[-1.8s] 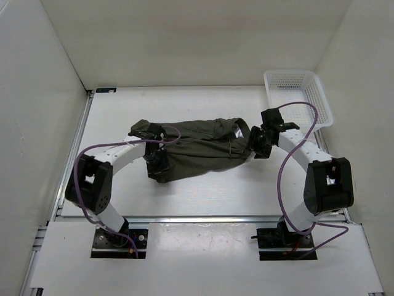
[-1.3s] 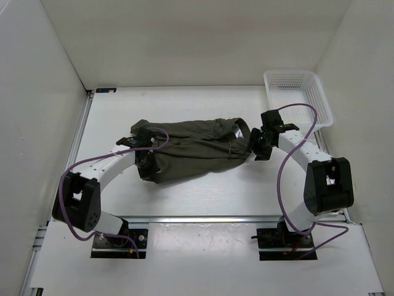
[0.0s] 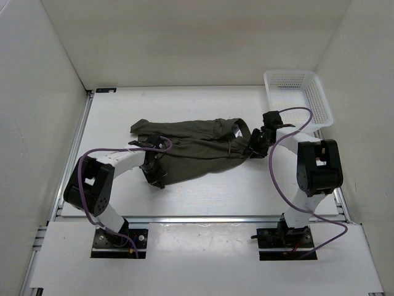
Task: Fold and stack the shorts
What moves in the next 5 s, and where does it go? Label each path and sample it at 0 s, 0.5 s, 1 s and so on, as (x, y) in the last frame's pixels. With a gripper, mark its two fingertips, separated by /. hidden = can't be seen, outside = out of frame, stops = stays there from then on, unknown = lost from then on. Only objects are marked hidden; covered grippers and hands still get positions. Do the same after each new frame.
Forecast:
olive green shorts: (193, 147) (194, 146) (199, 157) (199, 158) (200, 158) (201, 157) (202, 156) (203, 150) (205, 146) stops
robot's left gripper: (163, 187)/(163, 186) (158, 176)/(158, 176) (152, 179)/(152, 179) (153, 180)/(153, 180) (154, 176)/(154, 175) (155, 172)/(155, 172) stops
robot's right gripper: (244, 153)/(250, 156) (249, 147)/(250, 147) (251, 177)/(259, 182) (250, 164)/(258, 168) (237, 145)/(242, 146) (229, 141)/(238, 143) (232, 133)/(232, 133) (239, 116)/(245, 121) (243, 121)/(249, 124) (241, 136)/(245, 138) (243, 130)/(247, 131)

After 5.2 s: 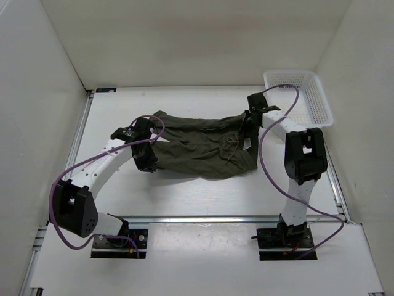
robot's right gripper: (240, 135)/(245, 136) (241, 137)/(245, 139) (242, 137)/(242, 137) (244, 130)/(244, 130) (257, 132)/(257, 132) (254, 136)/(265, 140) (245, 172)/(257, 180) (243, 169)/(250, 175) (253, 165)/(253, 165) (249, 157)/(252, 159) (250, 151)/(261, 157)

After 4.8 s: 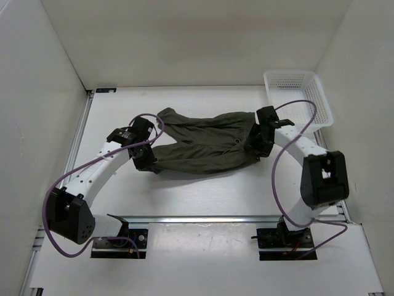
olive green shorts: (207, 143) (207, 144) (207, 144) (205, 141) (211, 129) (212, 140) (206, 152) (208, 142) (196, 112) (191, 114) (201, 157)
robot's left gripper: (153, 169)/(153, 169) (153, 169)/(153, 169) (153, 169)/(153, 169) (153, 166)/(153, 166) (138, 111)/(138, 111) (85, 103)/(85, 103) (141, 104)/(141, 104) (157, 104)/(157, 104) (125, 83)/(125, 83) (92, 89)/(92, 89) (126, 118)/(126, 118)
robot's right gripper: (246, 149)/(257, 155) (247, 159)/(258, 165) (245, 165)/(257, 172) (248, 161)/(248, 161) (268, 119)/(268, 119) (290, 121)/(290, 121) (256, 126)/(256, 126) (239, 114)/(239, 114) (243, 89)/(243, 89) (266, 97)/(266, 97) (252, 131)/(252, 131)

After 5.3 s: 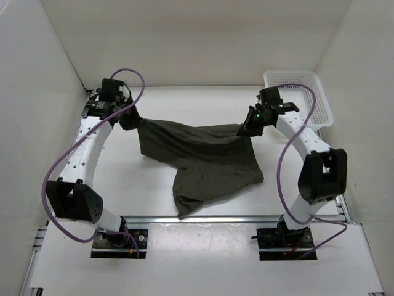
olive green shorts: (203, 158) (206, 160) (209, 168) (207, 170) (207, 170) (207, 170) (207, 170) (208, 170) (206, 149) (200, 113) (206, 153)
robot's left gripper: (144, 124)/(144, 124) (144, 130)/(144, 130) (147, 139)/(147, 139) (152, 144)/(152, 144) (152, 144)/(152, 144) (152, 144)/(152, 144) (153, 144)/(153, 144) (152, 144)/(153, 144) (133, 108)/(133, 108) (98, 92)/(98, 91) (88, 101)/(88, 101)
robot's right gripper: (239, 134)/(239, 134) (239, 124)/(239, 124) (248, 164)/(254, 169) (250, 173)/(257, 179) (243, 174)/(251, 181) (242, 175)/(253, 184) (242, 180)/(249, 186) (247, 180)/(247, 180) (262, 124)/(262, 124) (292, 103)/(292, 103) (310, 120)/(310, 120)

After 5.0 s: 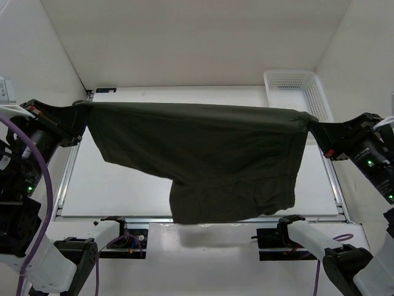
olive green shorts: (206, 154) (195, 157) (195, 142) (195, 142) (201, 139) (201, 139) (201, 139) (199, 134) (196, 128) (200, 138) (200, 138)
robot's left gripper: (88, 101)/(88, 101) (139, 109)/(139, 109) (145, 105)/(145, 105) (145, 108)/(145, 108) (139, 107)/(154, 99) (153, 151)/(154, 151) (168, 191)/(185, 187) (172, 183)/(172, 183) (147, 147)/(148, 147) (149, 180)/(154, 178) (167, 185)/(174, 181)
robot's right gripper: (310, 120)/(310, 120) (248, 124)/(248, 124) (237, 111)/(237, 111) (240, 111)/(240, 111) (234, 99)/(246, 104) (252, 135)/(253, 135) (240, 154)/(249, 160) (243, 146)/(243, 146) (244, 140)/(244, 140) (253, 144)/(253, 144) (254, 144)/(254, 144)

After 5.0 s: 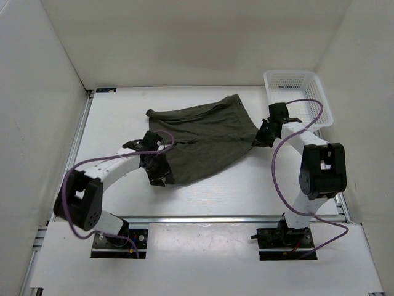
olive green shorts: (200, 138) (204, 142) (213, 152) stops
robot's left gripper: (165, 185)/(174, 181) (163, 175)/(163, 175) (146, 182)/(164, 173) (168, 124)/(169, 124) (161, 120)/(176, 113) (165, 108)/(175, 102) (163, 107)/(164, 106) (162, 114)/(174, 109) (175, 109)/(175, 109) (167, 116)/(178, 107) (143, 141)/(157, 132)
robot's right gripper: (254, 144)/(254, 144) (256, 158)/(256, 158) (260, 165)/(273, 172) (250, 127)/(250, 127) (241, 120)/(241, 120) (242, 109)/(242, 109) (240, 114)/(243, 115) (240, 113)/(246, 115) (241, 116)/(243, 117) (240, 120)/(241, 121) (250, 137)/(259, 140)

